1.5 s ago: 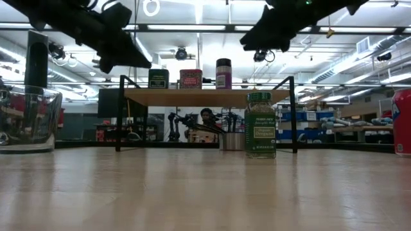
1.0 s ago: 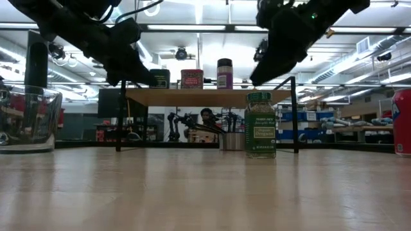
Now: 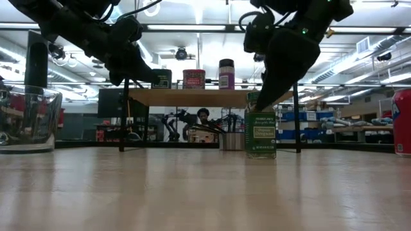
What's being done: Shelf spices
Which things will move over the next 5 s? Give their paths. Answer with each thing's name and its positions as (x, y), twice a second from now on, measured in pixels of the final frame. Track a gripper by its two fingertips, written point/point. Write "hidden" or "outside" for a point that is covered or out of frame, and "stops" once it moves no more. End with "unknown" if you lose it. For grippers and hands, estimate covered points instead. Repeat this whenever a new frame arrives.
green oregano jar: (260, 125) (255, 95) (249, 65) (249, 57) (252, 63) (254, 72) (255, 76) (255, 77) (251, 77) stops
robot's left gripper: (159, 80)/(159, 80) (159, 80)/(159, 80) (159, 78)/(159, 78) (139, 45)/(139, 45) (134, 40)/(134, 40) (133, 41)/(133, 41) (132, 42)/(132, 42) stops
robot's right gripper: (260, 110)/(258, 112) (256, 108)/(255, 111) (240, 58)/(239, 61) (255, 36)/(255, 36) (257, 52)/(257, 53) (252, 63)/(252, 64) (252, 69)/(253, 72) (253, 69)/(253, 72) (249, 67)/(249, 70) (249, 67)/(250, 70) (254, 71)/(254, 73)

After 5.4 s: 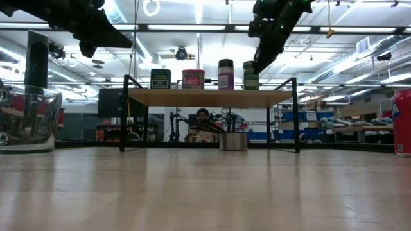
robot's left gripper: (131, 44)/(131, 44) (131, 44)/(131, 44) (131, 45)/(131, 45) (116, 23)/(116, 23) (95, 16)/(95, 16) (99, 31)/(99, 31) (108, 54)/(108, 54) (107, 62)/(107, 62) (109, 65)/(109, 65) (108, 60)/(108, 60) (101, 68)/(101, 68)
robot's right gripper: (256, 72)/(256, 74) (256, 72)/(256, 73) (261, 60)/(262, 61) outside/(291, 4) (330, 4)/(330, 4) (322, 35)/(322, 35) (319, 64)/(319, 64) (315, 71)/(315, 71) (320, 68)/(320, 68) (320, 71)/(319, 71) (319, 71)/(319, 72)

